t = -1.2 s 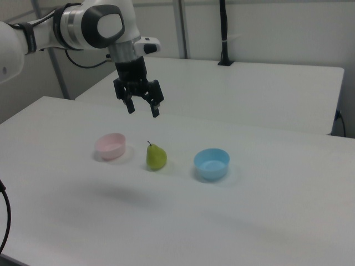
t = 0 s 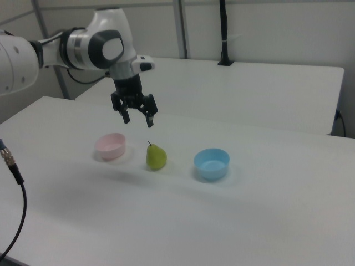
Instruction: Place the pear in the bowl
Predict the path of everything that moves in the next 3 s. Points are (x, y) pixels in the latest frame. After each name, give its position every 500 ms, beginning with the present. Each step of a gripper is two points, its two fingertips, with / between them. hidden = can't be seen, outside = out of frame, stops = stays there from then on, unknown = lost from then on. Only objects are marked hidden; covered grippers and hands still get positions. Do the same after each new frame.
green pear: (156, 157) (159, 155) (161, 152) (147, 146) (124, 137) (103, 129) (112, 141)
gripper: (151, 126)/(129, 123) (161, 150)/(141, 147) (165, 158)/(152, 157) (164, 131)/(150, 129) (131, 115)/(118, 113) (108, 130)/(96, 128) (115, 143)/(101, 141)

